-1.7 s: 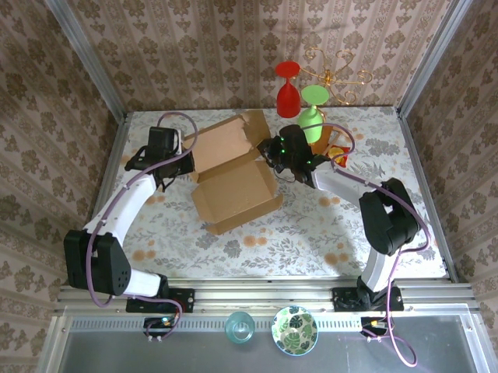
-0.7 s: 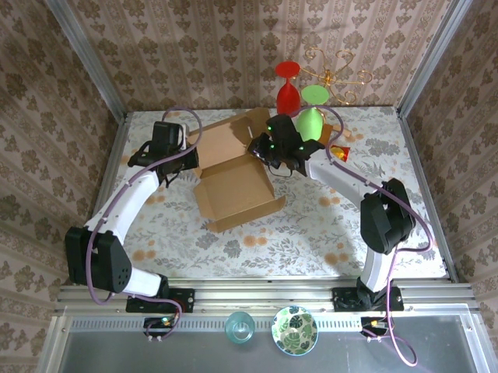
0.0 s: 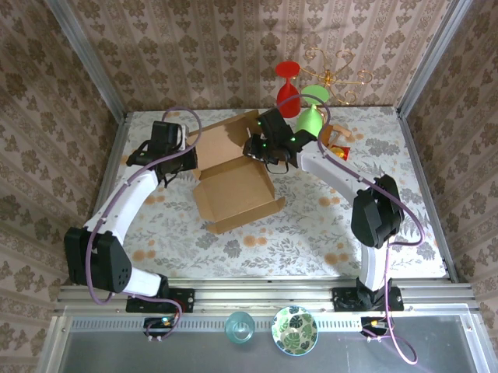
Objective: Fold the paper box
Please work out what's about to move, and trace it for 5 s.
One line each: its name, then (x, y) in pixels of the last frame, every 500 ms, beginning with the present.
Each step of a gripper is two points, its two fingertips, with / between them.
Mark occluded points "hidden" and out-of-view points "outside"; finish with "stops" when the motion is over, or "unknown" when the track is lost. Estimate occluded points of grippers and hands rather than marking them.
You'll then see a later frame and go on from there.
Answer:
brown cardboard box: (233, 171) (233, 169) (232, 168) (233, 170) (233, 170) (233, 171) (233, 171) (236, 170) (239, 169) (243, 169) (244, 170)
robot's left gripper: (192, 158)/(193, 158) (191, 149)/(193, 148) (202, 150)/(203, 150) (204, 151)/(205, 151) (205, 149)/(206, 149) (206, 150)/(207, 150) (206, 149)/(207, 149) (207, 150)/(208, 150) (207, 150)/(208, 151) (210, 151)/(211, 151) (211, 151)/(212, 151)
robot's right gripper: (247, 151)/(252, 153) (283, 103)/(290, 105) (279, 123)/(285, 122) (269, 133)/(276, 131) (264, 134)/(273, 132) (264, 134)/(271, 132) (262, 134)/(270, 131) (256, 133)/(266, 128) (260, 130)/(266, 127) (268, 127)/(271, 126) (271, 126)/(272, 125)

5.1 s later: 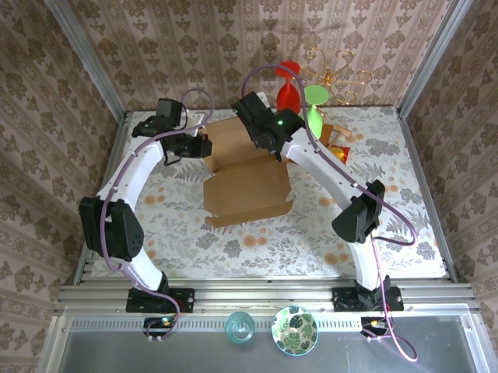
brown cardboard box: (244, 170) (244, 176) (240, 183) (240, 189) (240, 190) (240, 190) (241, 191) (241, 193) stops
robot's left gripper: (211, 151)/(212, 151) (211, 155)/(212, 155) (211, 163)/(212, 163) (214, 171)/(215, 171) (215, 176)/(219, 175) (216, 172)/(220, 171) (217, 173)/(218, 173) (217, 176)/(218, 176) (217, 177)/(222, 177) (219, 180)/(220, 180) (215, 180)/(216, 180)
robot's right gripper: (271, 126)/(272, 125) (271, 132)/(272, 132) (266, 140)/(267, 140) (264, 151)/(266, 151) (267, 156)/(268, 156) (268, 157)/(269, 157) (268, 157)/(269, 157) (269, 160)/(270, 160) stops

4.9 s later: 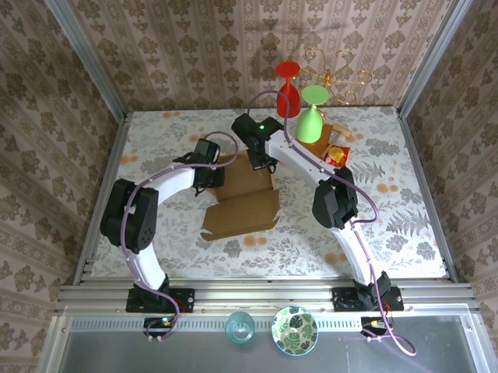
robot's left gripper: (216, 181)/(217, 181) (213, 181)/(222, 180) (213, 186)/(222, 184) (214, 186)/(214, 186) (212, 188)/(212, 187) (211, 188)/(212, 188) (212, 188)/(212, 187) (212, 187)/(212, 187) (212, 186)/(212, 186) (206, 180)/(218, 178) (179, 147)/(187, 141)
robot's right gripper: (269, 161)/(270, 161) (268, 162)/(269, 161) (269, 161)/(270, 161) (267, 163)/(268, 162) (266, 165)/(267, 164) (265, 178)/(272, 176) (266, 169)/(269, 169) (267, 172)/(270, 172) (270, 171)/(271, 171) (272, 173)/(273, 173) (273, 175)/(274, 175)

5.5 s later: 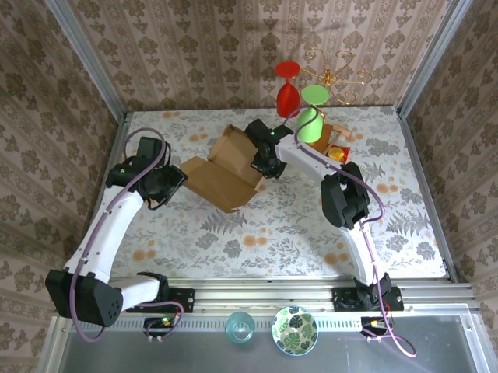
brown cardboard box: (227, 169) (230, 171) (225, 174) (225, 175) (228, 176) (233, 180) stops
robot's left gripper: (172, 192)/(182, 180) (189, 193)/(194, 186) (182, 184)/(182, 184) (179, 167)/(179, 167) (206, 145)/(206, 145) (222, 148)/(223, 148) (225, 149)/(226, 149) (227, 149)/(227, 150) (219, 136)/(227, 146) (171, 172)/(187, 174) (182, 171)/(194, 171)
robot's right gripper: (267, 173)/(267, 173) (265, 179)/(266, 179) (258, 178)/(266, 183) (253, 170)/(267, 177) (261, 142)/(273, 139) (251, 147)/(261, 136) (249, 149)/(252, 144) (252, 148)/(256, 143) (256, 151)/(256, 150) stops

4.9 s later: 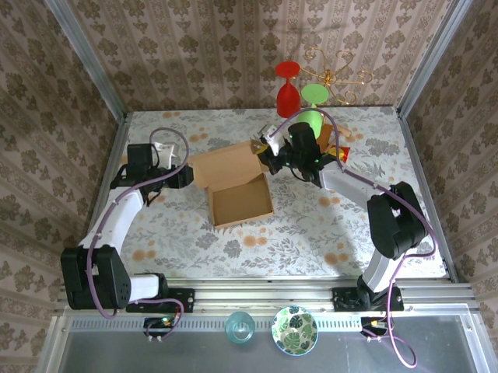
brown cardboard box: (233, 183) (231, 181) (223, 171) (224, 173) (225, 175) (226, 177) (229, 182) (231, 186) (231, 189) (231, 191) (228, 194)
robot's left gripper: (181, 173)/(192, 173) (195, 173)/(198, 173) (192, 160)/(192, 160) (191, 158)/(191, 158) (193, 164)/(193, 164) (196, 172)/(196, 172) (198, 174)/(199, 174) stops
robot's right gripper: (258, 152)/(258, 152) (256, 152)/(256, 152) (249, 145)/(249, 145) (243, 138)/(243, 138) (245, 144)/(245, 144) (248, 156)/(252, 155) (250, 157)/(262, 156) (260, 142)/(274, 145) (258, 146)/(270, 153) (255, 161)/(267, 169) (250, 169)/(261, 177)

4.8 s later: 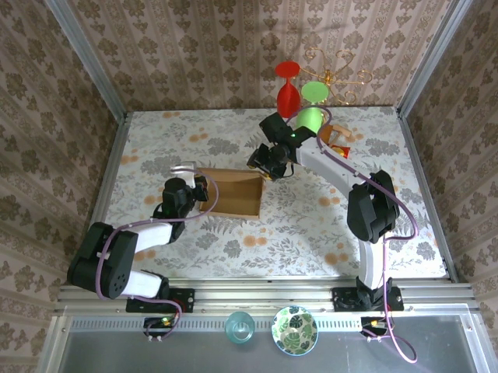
brown cardboard box: (230, 192) (224, 197) (218, 201) (217, 200) (215, 198) (215, 202) (216, 203) (218, 204) (218, 205) (221, 204) (223, 204)
robot's left gripper: (203, 175)/(203, 175) (195, 179)/(196, 179) (190, 182)/(191, 182) (188, 176)/(188, 176) (187, 178)/(188, 178) (190, 182)/(190, 182) (192, 197)/(195, 196) (190, 208)/(198, 204) (185, 227)/(192, 218) (173, 225)/(178, 216) (186, 209)/(193, 200)
robot's right gripper: (253, 167)/(264, 174) (246, 169)/(256, 178) (240, 172)/(250, 182) (238, 165)/(246, 176) (239, 170)/(245, 178) (243, 182)/(247, 188) (243, 185)/(247, 189) (245, 188)/(249, 190) (246, 188)/(249, 190) (246, 186)/(250, 187) (247, 183)/(251, 184)

